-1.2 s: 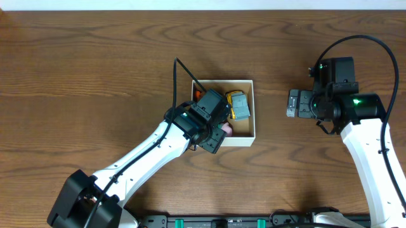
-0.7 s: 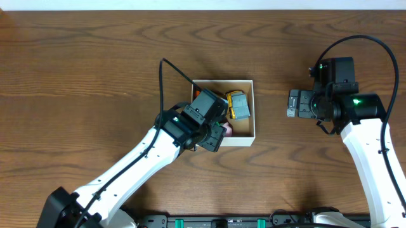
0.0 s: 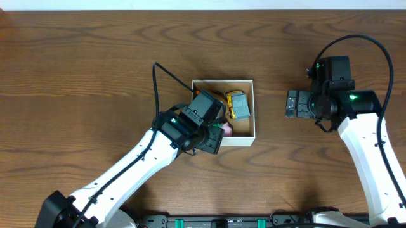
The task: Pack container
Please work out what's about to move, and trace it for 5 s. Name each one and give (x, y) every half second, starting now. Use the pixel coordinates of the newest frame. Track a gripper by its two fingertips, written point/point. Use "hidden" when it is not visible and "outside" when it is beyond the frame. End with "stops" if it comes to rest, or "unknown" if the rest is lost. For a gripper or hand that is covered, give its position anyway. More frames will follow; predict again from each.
robot's left gripper: (202, 134)/(220, 141) (206, 135)/(223, 142) (216, 126)/(233, 132) (202, 130)/(223, 138) (154, 97)/(185, 99) (100, 86)/(132, 78) (90, 100)/(126, 91) (97, 121)/(133, 114) (101, 136)/(136, 130) (103, 148)/(137, 141) (103, 148)/(138, 142)
robot's right gripper: (290, 104)/(323, 107) (290, 104)/(323, 107) (290, 104)/(323, 107) (290, 104)/(323, 107) (289, 83)/(323, 85) (299, 76)/(334, 81) (321, 102)/(359, 114) (320, 134)/(356, 147) (317, 144)/(352, 156) (314, 136)/(351, 143) (303, 124)/(338, 126)

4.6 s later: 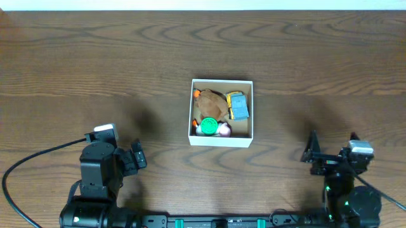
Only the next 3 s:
robot's left gripper: (103, 148)/(137, 142) (103, 148)/(138, 142) (103, 148)/(138, 142) (103, 151)/(138, 145) (98, 136)/(134, 132) (102, 129)/(137, 127) (103, 129)/(138, 128)
robot's right gripper: (312, 129)/(350, 133) (301, 126)/(336, 127) stops

